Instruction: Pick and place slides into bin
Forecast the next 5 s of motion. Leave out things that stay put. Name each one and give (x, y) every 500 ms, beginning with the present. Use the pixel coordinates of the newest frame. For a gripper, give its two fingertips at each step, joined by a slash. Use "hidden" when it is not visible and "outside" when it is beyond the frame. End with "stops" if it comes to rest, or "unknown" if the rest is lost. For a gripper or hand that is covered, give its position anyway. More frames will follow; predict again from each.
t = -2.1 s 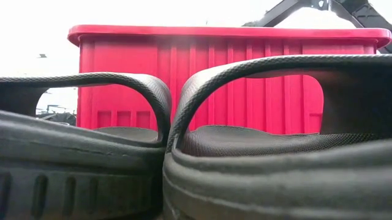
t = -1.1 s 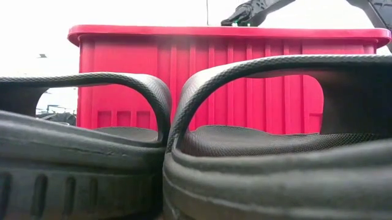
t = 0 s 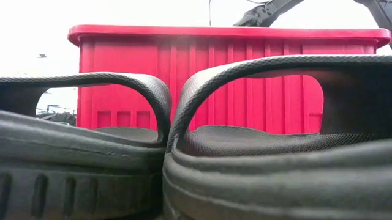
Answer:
black slide sandal: (287, 144) (287, 144) (287, 144) (287, 144) (287, 144) (287, 144) (287, 144) (287, 144) (287, 145) (263, 7) hidden
left gripper: outside outside outside outside outside outside (251, 0)/(262, 41) (264, 23)/(268, 62) (281, 53)/(276, 87) outside outside
right gripper: (196, 64)/(217, 89) (199, 0)/(208, 20) outside outside outside outside outside outside outside outside outside

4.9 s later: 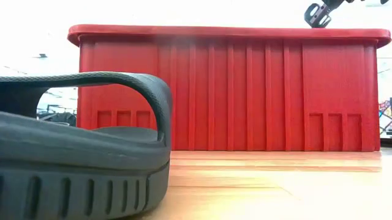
left gripper: outside outside (205, 35)/(199, 44) (200, 54)/(193, 62) (196, 72)/(187, 81) (194, 78)/(181, 94) (197, 69)/(176, 97) (204, 51)/(185, 81) (211, 0)/(202, 40) outside outside
right gripper: outside outside (279, 0)/(284, 15) (276, 0)/(280, 10) (274, 0)/(277, 4) (273, 0)/(274, 1) (273, 0)/(274, 1) (273, 0)/(274, 2) (274, 0)/(276, 4) (276, 0)/(279, 7) (265, 0)/(268, 10)

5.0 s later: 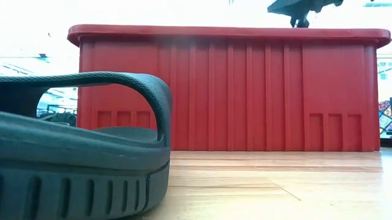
black slide sandal: (75, 149) (75, 149) (75, 149) (75, 149) (75, 149) (75, 149) (75, 149) (75, 149) (81, 140) hidden hidden
left gripper: outside outside outside outside outside outside (46, 0)/(64, 29) (29, 53)/(66, 110) (37, 59)/(63, 91) outside outside

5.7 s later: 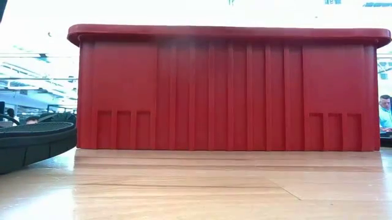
black slide sandal: hidden (224, 2) (242, 1) (267, 3) hidden hidden hidden hidden hidden hidden hidden
right gripper: outside outside outside outside outside (273, 52)/(282, 55) (269, 60)/(278, 63) (263, 73)/(272, 77) (257, 86)/(266, 90) (262, 87)/(272, 91) (267, 88)/(278, 91)

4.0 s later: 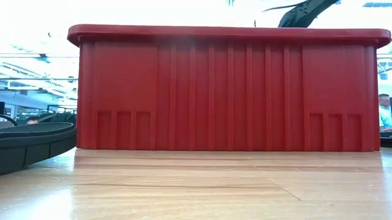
right gripper: (257, 86)/(266, 90) (262, 87)/(272, 91) (267, 88)/(278, 91) (269, 87)/(284, 90) (268, 85)/(289, 89) (256, 84)/(284, 90) (245, 82)/(273, 93) (252, 81)/(279, 90) (269, 78)/(296, 82) (264, 75)/(289, 82) (244, 73)/(265, 85)

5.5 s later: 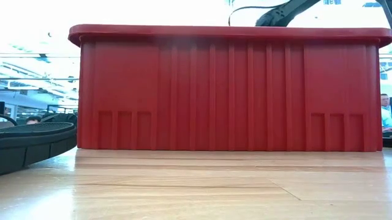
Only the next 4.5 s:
left gripper: outside outside outside outside outside outside outside (0, 29)/(0, 66) (0, 39)/(0, 78) (0, 72)/(0, 106)
right gripper: (224, 70)/(242, 89) (229, 28)/(242, 48) outside outside outside outside outside outside outside outside

